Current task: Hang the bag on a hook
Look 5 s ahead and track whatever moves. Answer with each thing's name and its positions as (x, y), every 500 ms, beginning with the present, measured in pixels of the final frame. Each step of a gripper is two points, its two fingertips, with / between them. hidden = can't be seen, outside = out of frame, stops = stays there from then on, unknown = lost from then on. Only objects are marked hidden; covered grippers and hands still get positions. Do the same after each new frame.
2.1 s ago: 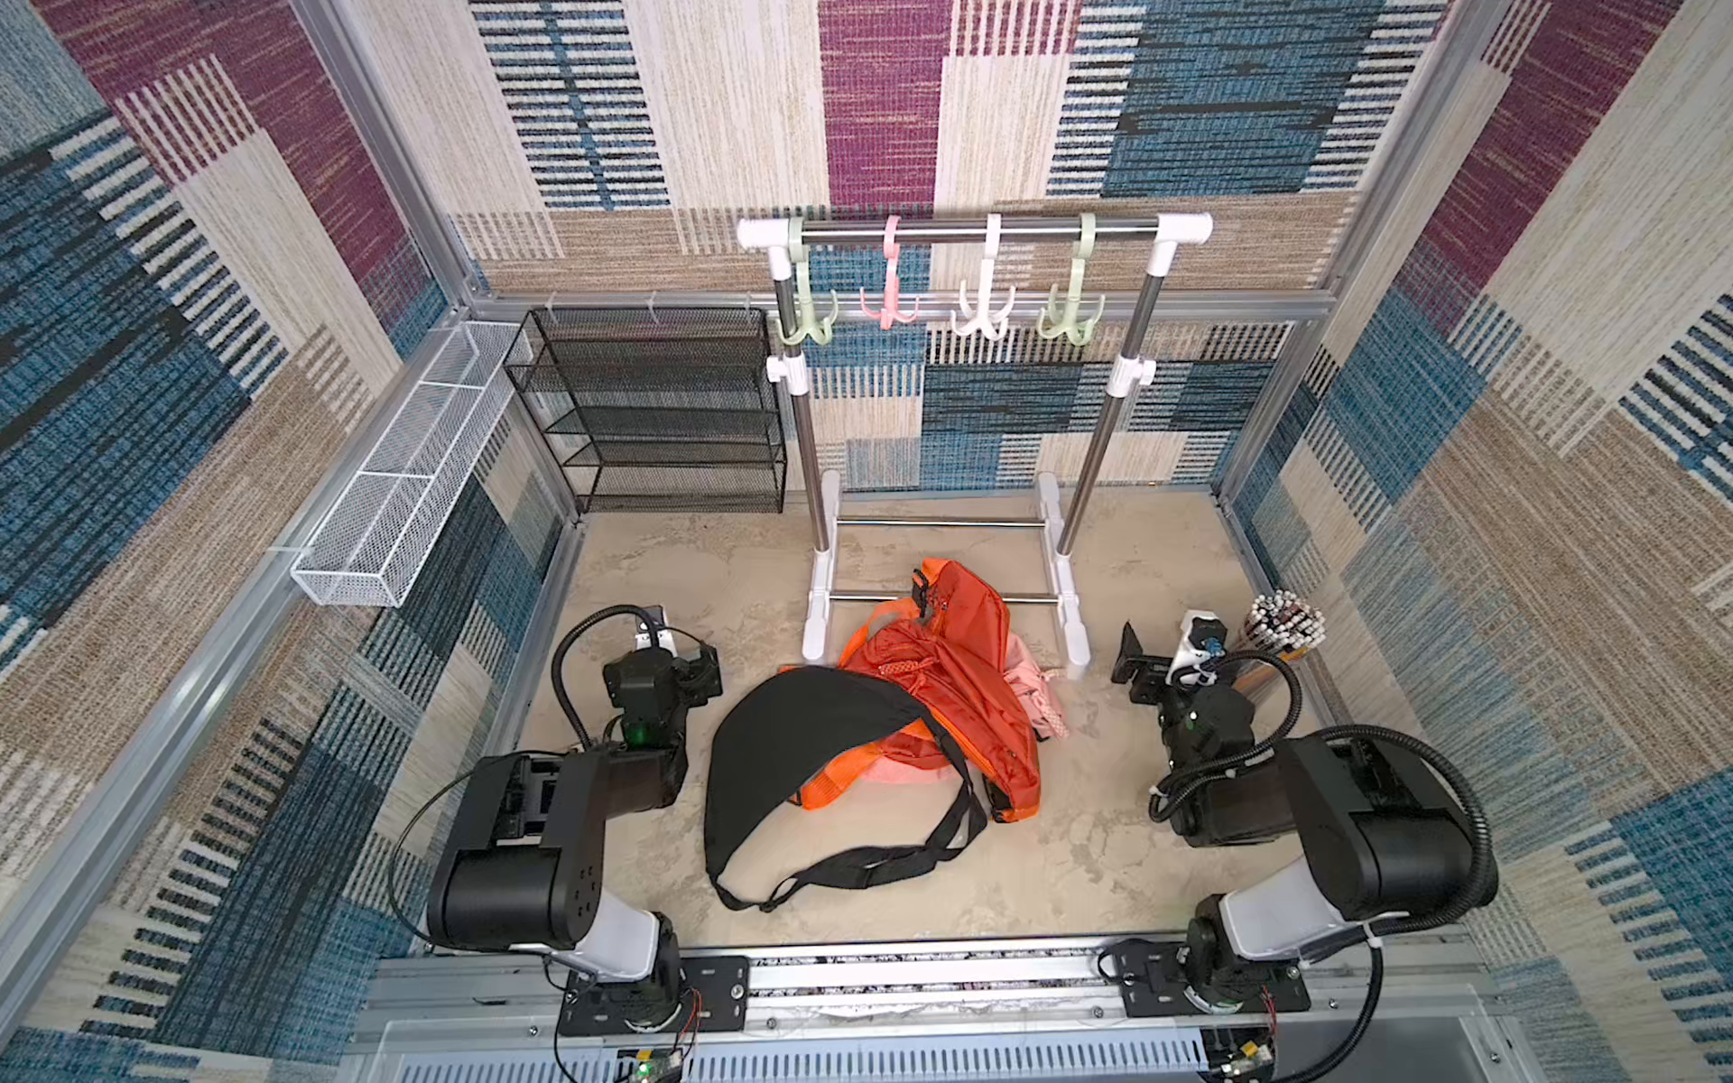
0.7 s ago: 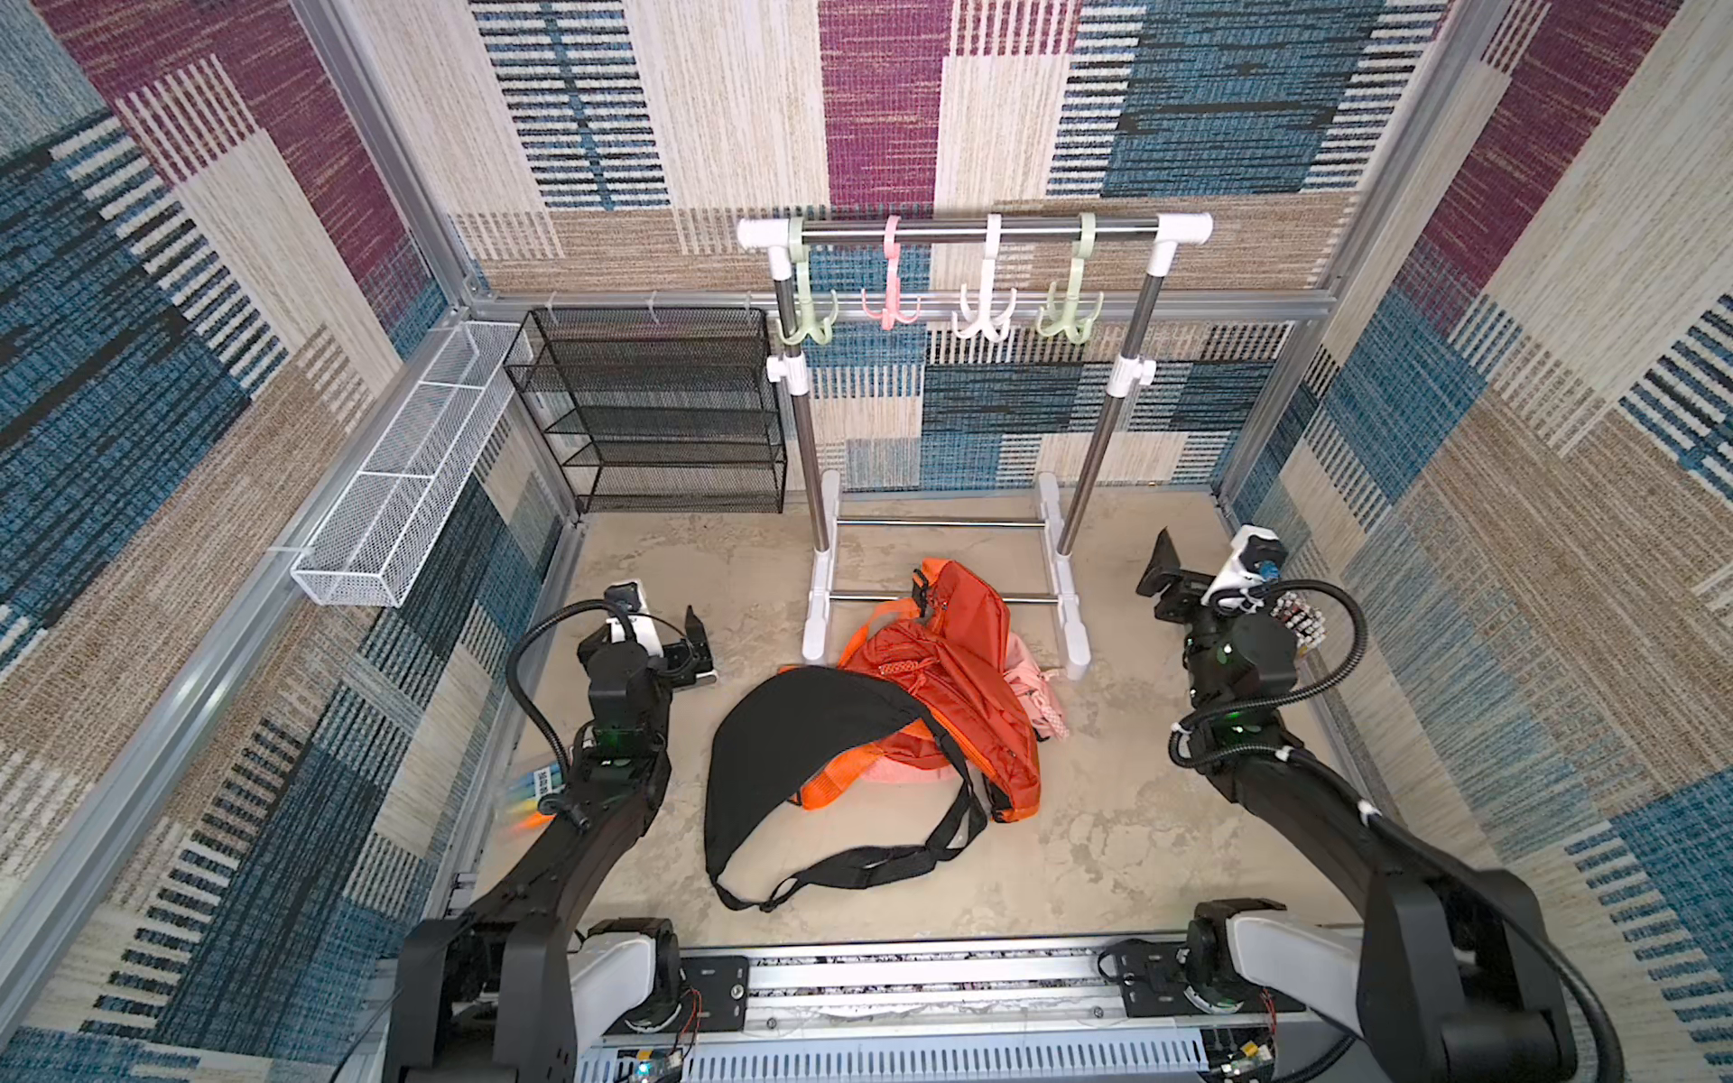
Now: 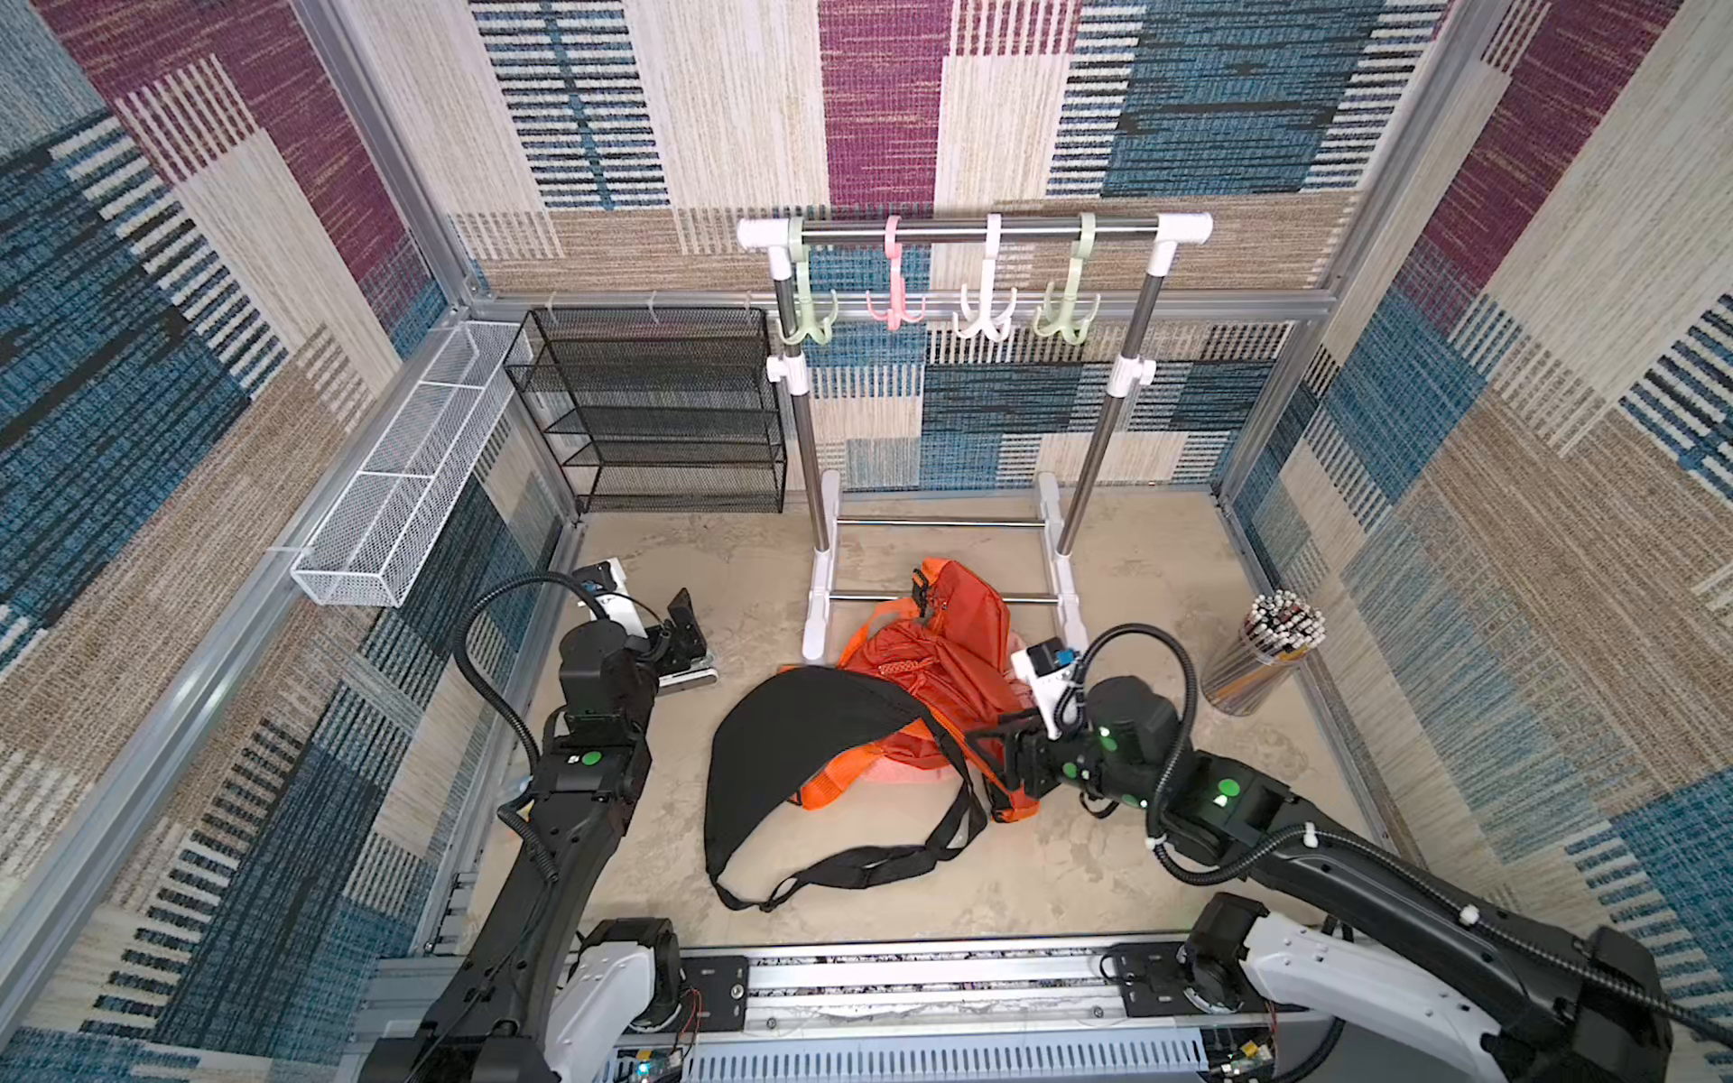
black sling bag: (807, 758) (807, 758) (812, 740) (818, 717) (820, 711) (799, 708) (768, 708) (767, 705) (765, 643) (758, 565) (746, 530)
robot's left gripper: (617, 611)/(685, 594) (616, 613)/(684, 594) (693, 626)/(744, 625) (832, 738)/(881, 773) (869, 698)/(893, 709) (814, 624)/(817, 626) (821, 621)/(824, 623) (803, 619)/(805, 620) (759, 586)/(762, 587) (747, 465)/(749, 465) (717, 395)/(719, 395)
robot's right gripper: (965, 740)/(997, 723) (949, 798)/(984, 788) (927, 744)/(929, 743) (879, 642)/(881, 641) (880, 646)/(882, 645) (885, 662)/(919, 639) (901, 694)/(939, 638) (841, 657)/(872, 600) (823, 574)/(824, 573) (773, 434)/(774, 432) (803, 436)/(806, 435)

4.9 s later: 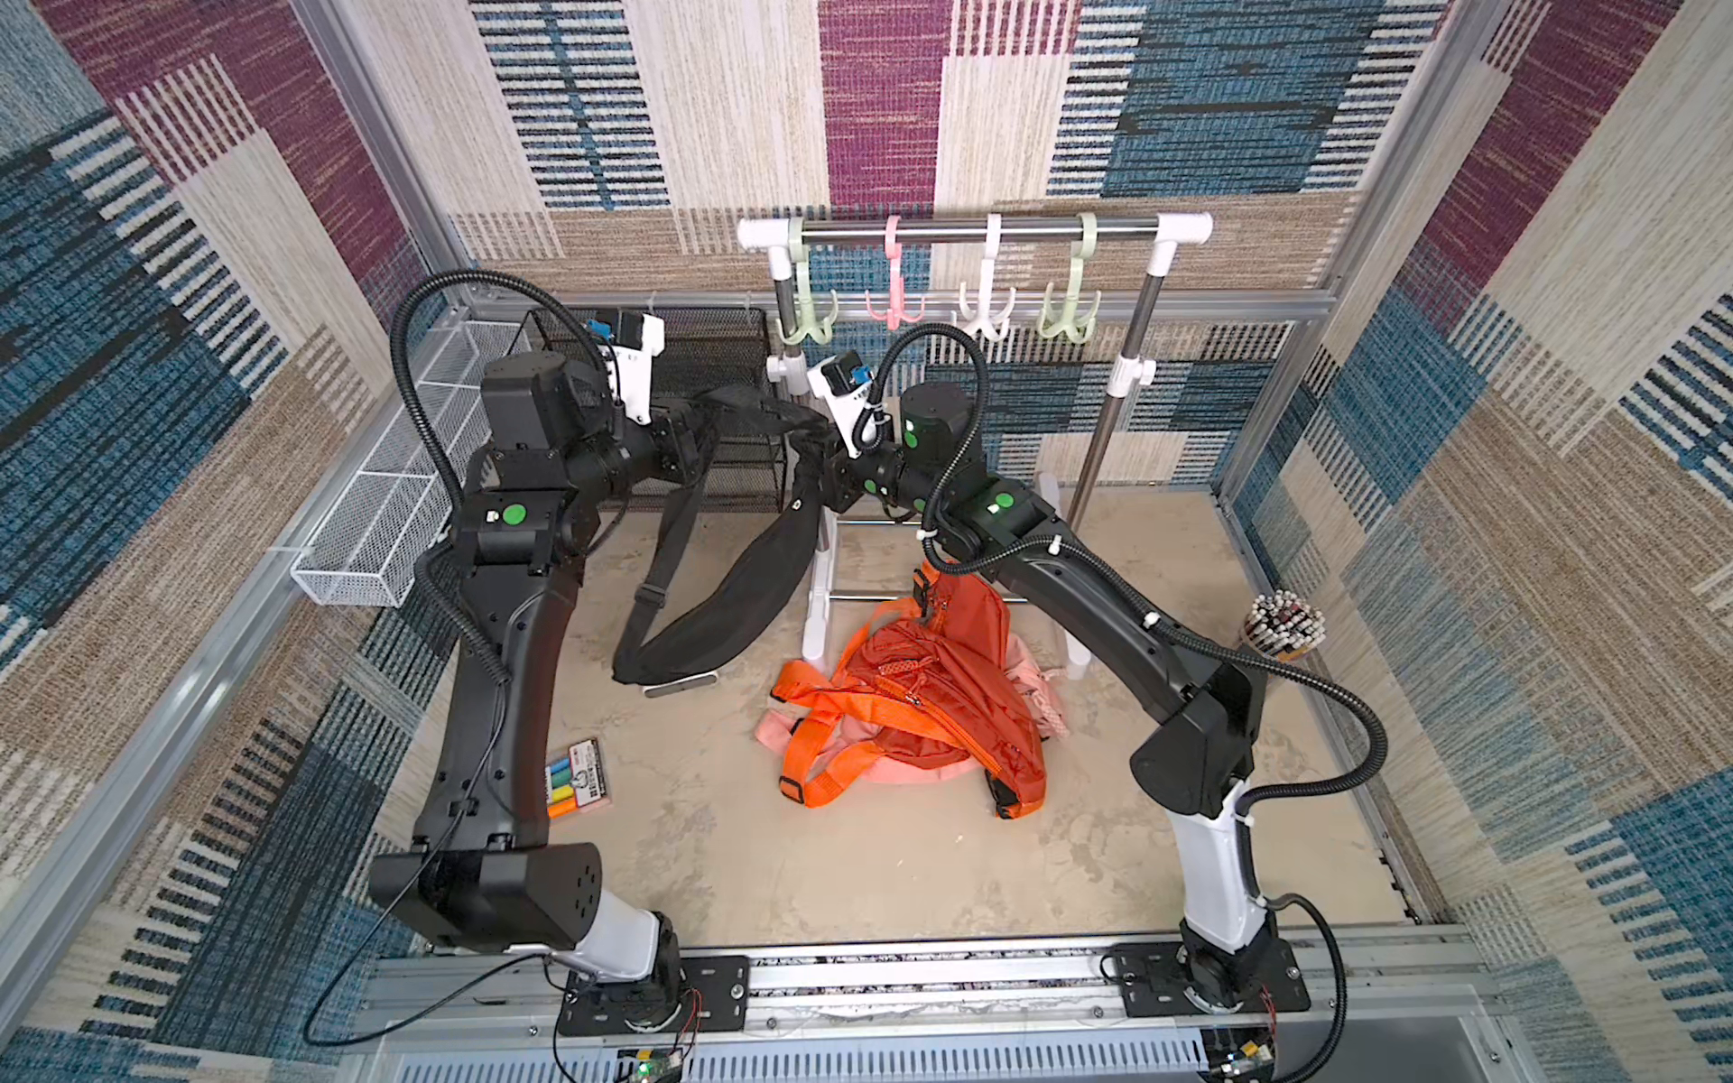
black sling bag: (737, 552) (783, 439) (787, 443) (790, 444) (789, 442) (791, 453) (796, 471) (804, 491) stops
robot's left gripper: (721, 409)/(723, 409) (725, 325)/(727, 325) (740, 308)/(742, 308) (739, 289)/(741, 289) (739, 270)/(741, 270) (747, 288)/(748, 288) (715, 336)/(751, 333) (703, 377)/(759, 379) (692, 415)/(745, 420) (670, 477)/(730, 480) (673, 542)/(727, 538)
robot's right gripper: (793, 438)/(795, 436) (822, 374)/(825, 373) (820, 364)/(823, 363) (824, 348)/(827, 347) (835, 327)/(839, 326) (837, 337)/(841, 337) (791, 380)/(846, 361) (837, 494)/(892, 466) (879, 682)/(918, 651) (862, 789)/(889, 751) (852, 742)/(854, 740)

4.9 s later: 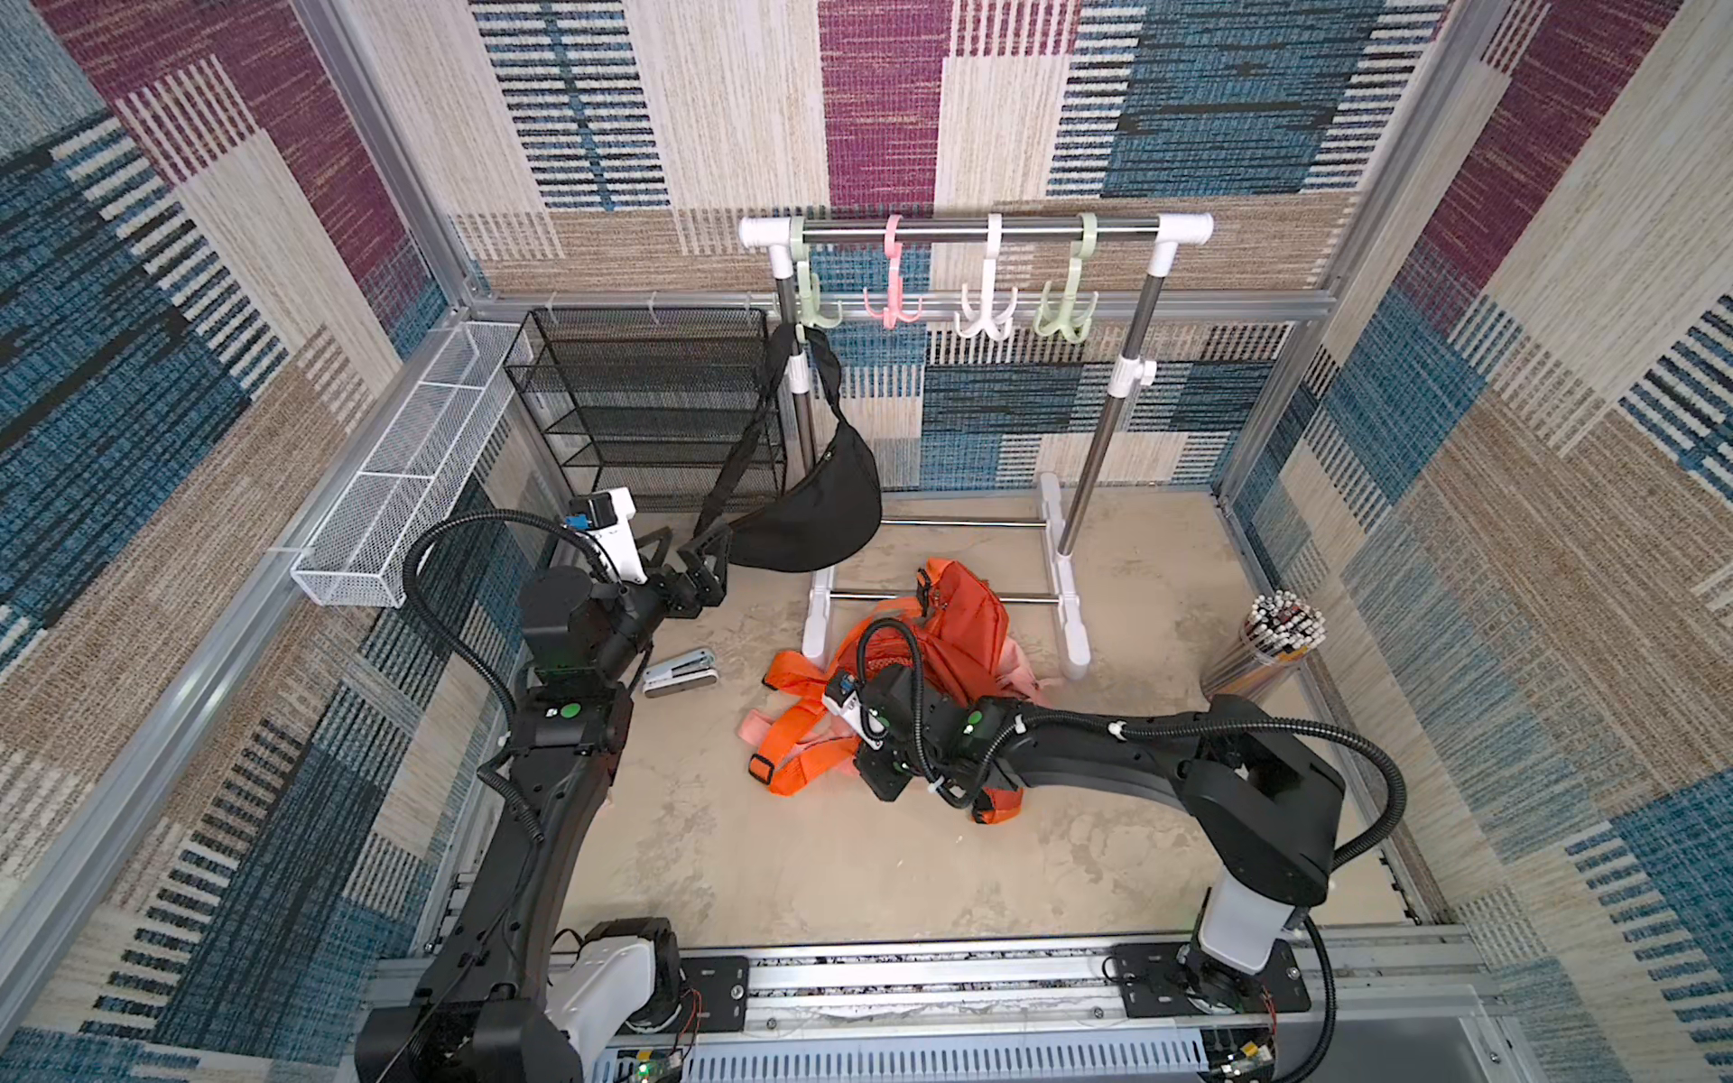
orange sling bag: (902, 674) (902, 674) (890, 652) (868, 645) (857, 642) (864, 677) (874, 705) (870, 702) (851, 703) (837, 707) (831, 709)
orange sling bag: (945, 717) (942, 717) (924, 724) (908, 733) stops
robot's left gripper: (670, 532)/(727, 529) (671, 564)/(726, 562) (687, 580)/(742, 588) (811, 625)/(848, 669) (826, 604)/(832, 609) (856, 603)/(879, 643) (849, 675)/(870, 704) (848, 650)/(850, 652) (842, 598)/(844, 600) stops
robot's right gripper: (858, 756)/(859, 755) (840, 756)/(864, 726) (829, 690)/(830, 689) (842, 601)/(843, 600) (875, 584)/(876, 583) (921, 614)/(922, 613) (955, 657)/(956, 656) (957, 668)/(958, 667) (919, 676)/(952, 641) (885, 682)/(911, 640) (842, 709)/(867, 684)

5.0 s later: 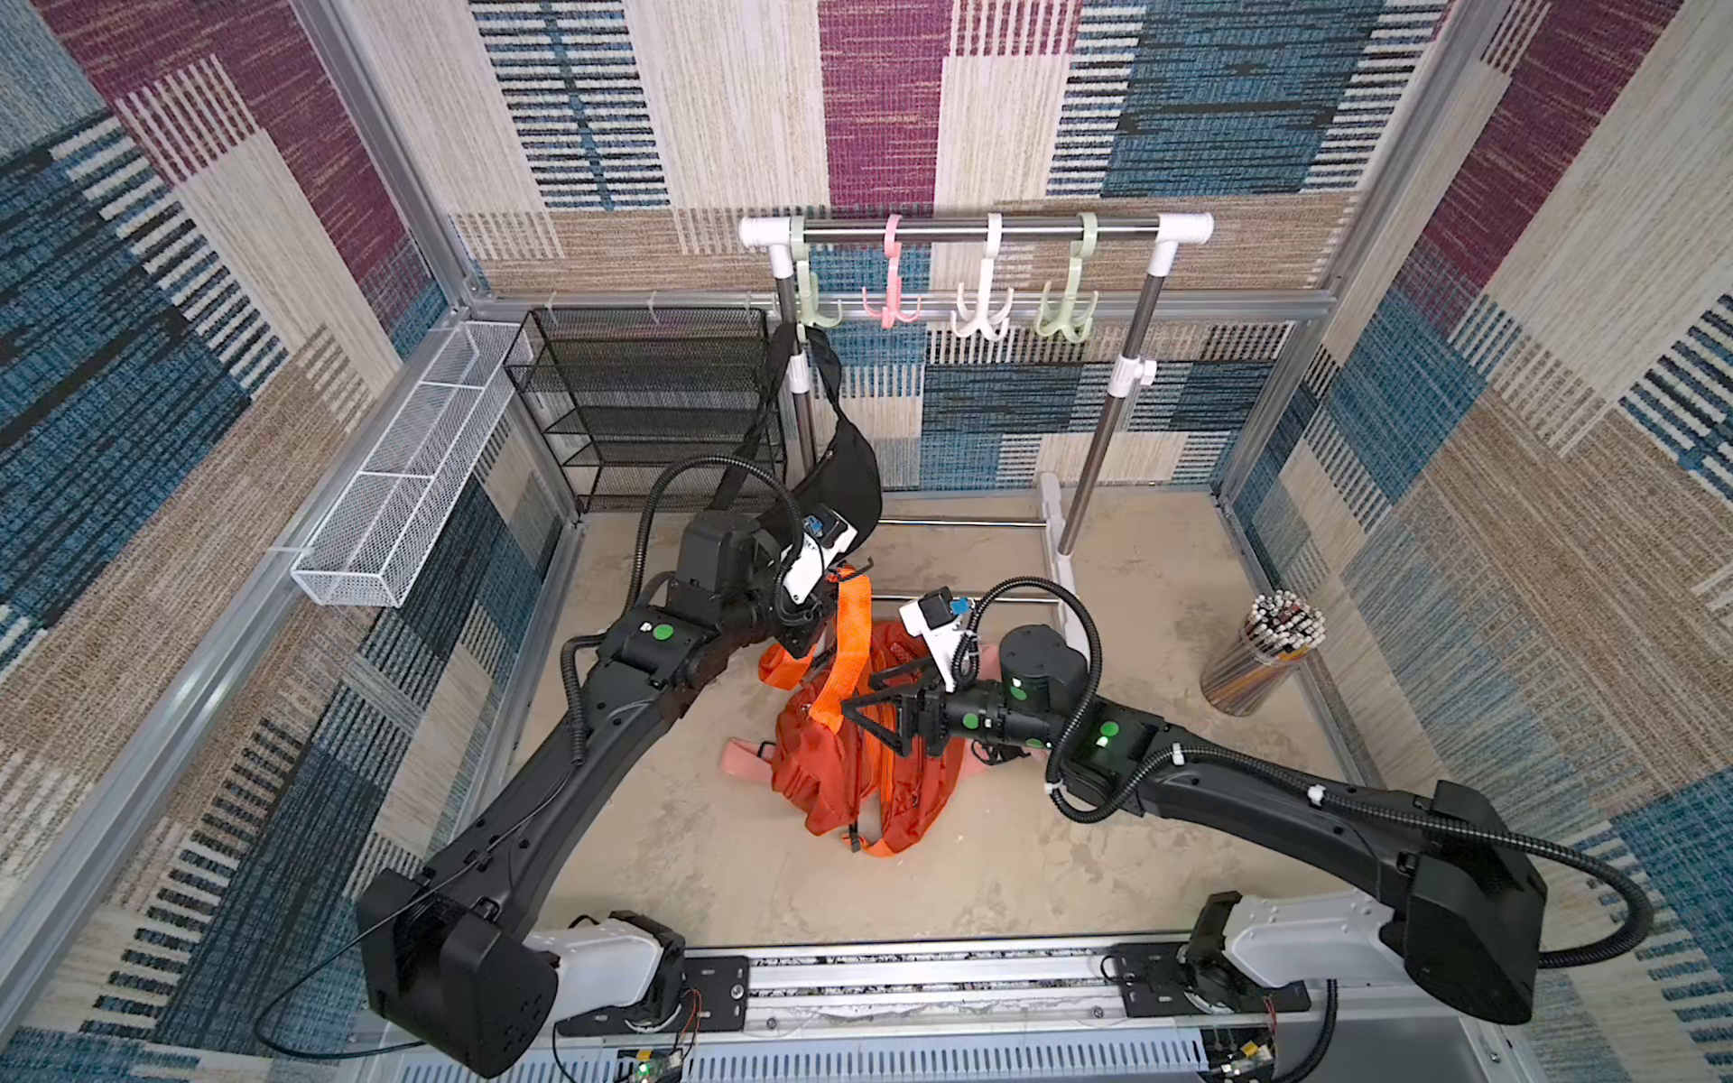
orange sling bag: (831, 709) (839, 653) (871, 545) (889, 463) (898, 437) (897, 429) (896, 430) (896, 439) stops
robot's left gripper: (841, 588)/(844, 590) (825, 564)/(827, 566) (841, 436)/(843, 438) (848, 318)/(850, 320) (837, 325)/(840, 327) (842, 310)/(845, 311) (844, 314)/(846, 315) (850, 328)/(853, 329) (837, 362)/(868, 371) (789, 375)/(862, 394) (707, 392)/(784, 398)
robot's right gripper: (842, 709)/(867, 684) (834, 674)/(836, 673) (902, 436)/(904, 435) (896, 316)/(898, 315) (922, 311)/(924, 310) (920, 303)/(922, 302) (918, 310)/(920, 310) (914, 323)/(916, 323) (869, 352)/(902, 344) (884, 458)/(938, 437) (862, 692)/(904, 668)

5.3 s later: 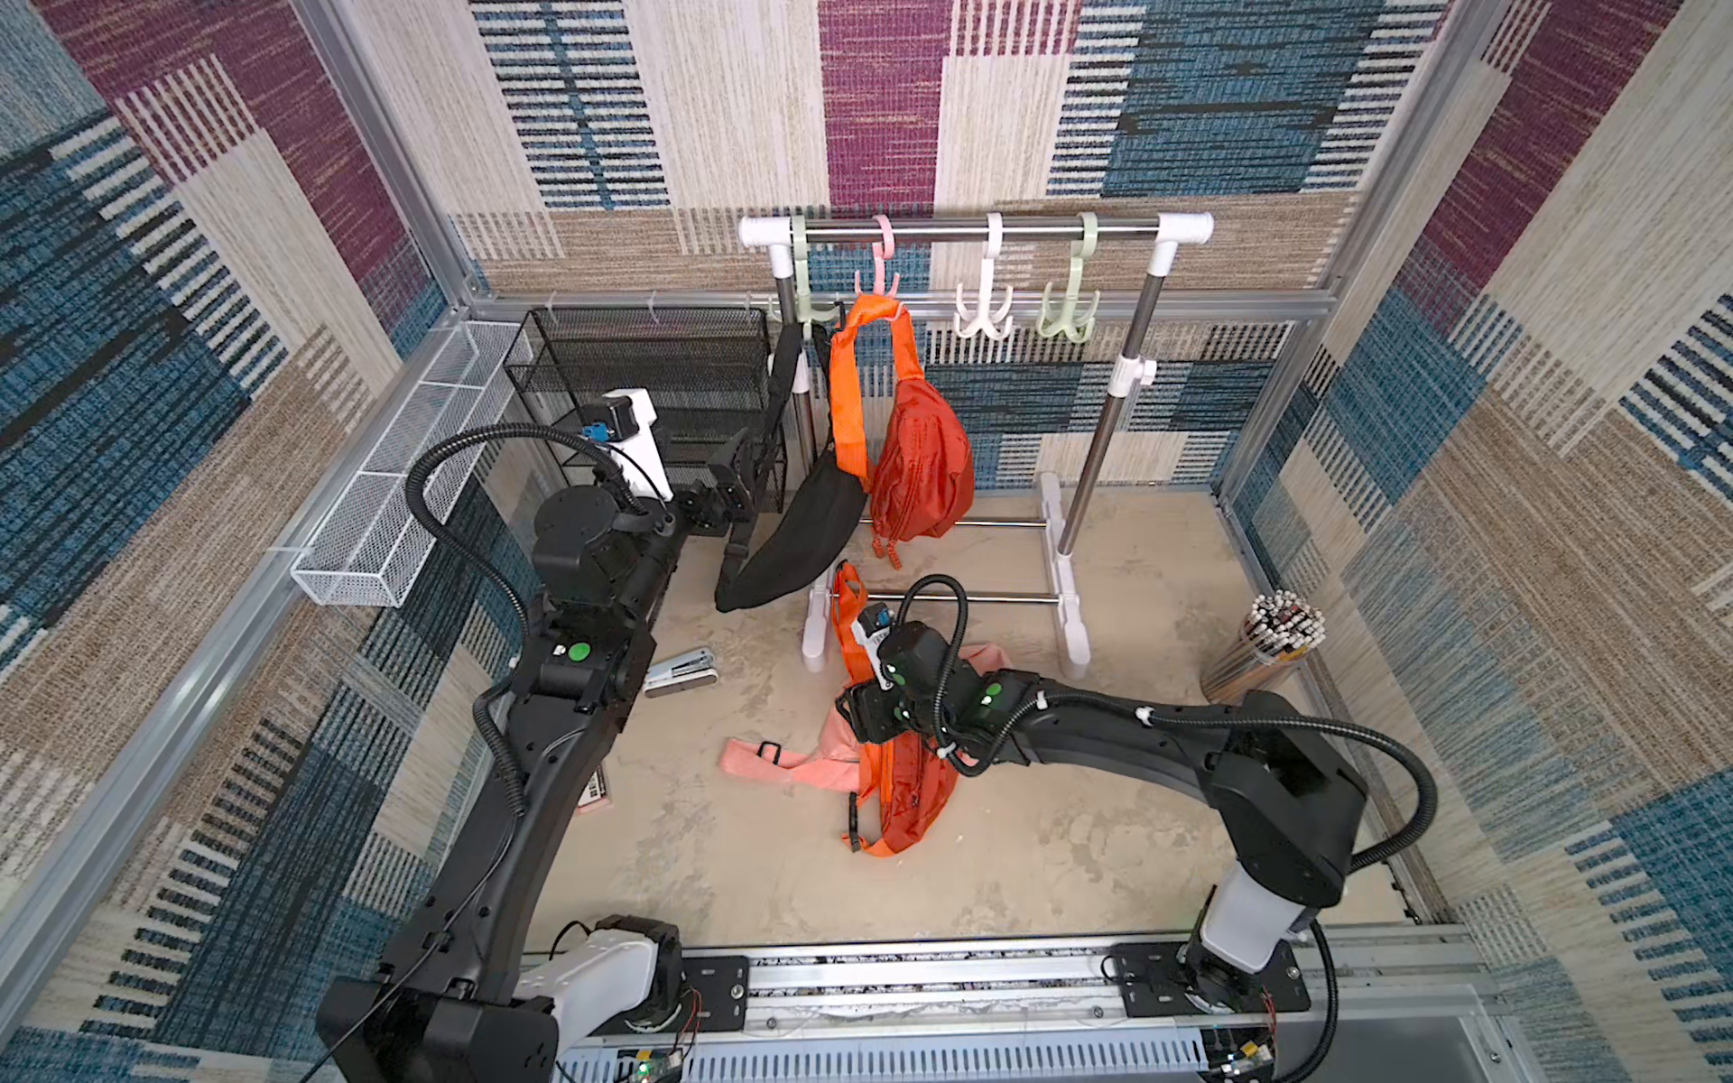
orange sling bag: (902, 726) (899, 723) (894, 702) (908, 708) (911, 716) (909, 717) (910, 684) (914, 632) (924, 572) (955, 497) (972, 478)
robot's left gripper: (670, 434)/(749, 435) (658, 481)/(732, 480) (793, 539)/(832, 587) (871, 584)/(880, 641) (877, 632)/(877, 634) (874, 610)/(874, 613) (872, 585)/(873, 588) (904, 486)/(906, 488) (918, 433)/(920, 436) (970, 351)/(973, 353) (964, 338)/(967, 340)
robot's right gripper: (839, 704)/(878, 687) (854, 681)/(857, 680) (876, 615)/(878, 614) (873, 628)/(874, 627) (878, 635)/(879, 632) (870, 706)/(908, 664) (886, 679)/(887, 679) (955, 548)/(957, 547) (1009, 461)/(1011, 461) (1051, 359)/(1054, 359) (1067, 314)/(1070, 314)

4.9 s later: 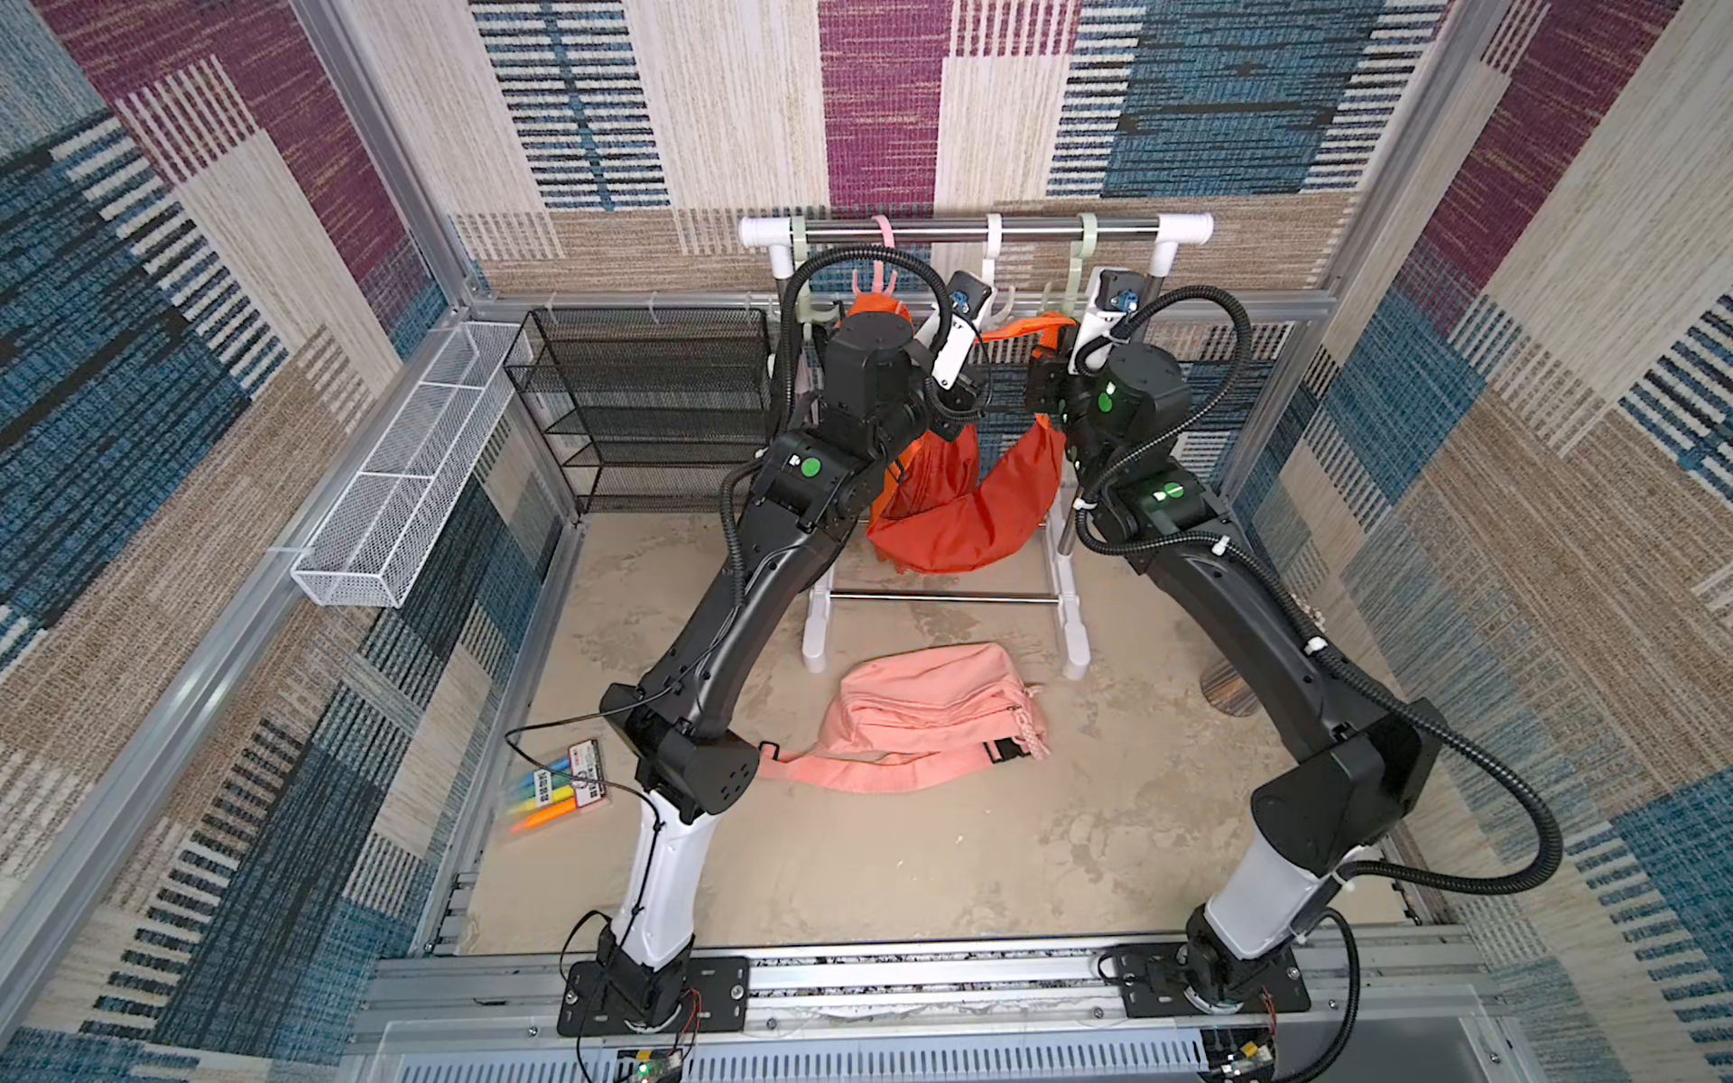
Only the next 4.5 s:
robot's left gripper: (964, 342)/(967, 344) (956, 324)/(959, 326) (944, 333)/(947, 334) (934, 332)/(937, 333) (925, 355)/(931, 357) (891, 373)/(956, 407) (831, 397)/(901, 419) (735, 444)/(804, 450) (702, 459)/(772, 463) (754, 519)/(813, 539)
robot's right gripper: (1068, 322)/(1070, 322) (1053, 283)/(1056, 283) (1033, 295)/(1036, 295) (1022, 296)/(1025, 296) (995, 336)/(998, 335) (979, 395)/(1036, 379) (916, 645)/(959, 613) (891, 791)/(920, 747) (887, 791)/(898, 775) (882, 752)/(884, 750)

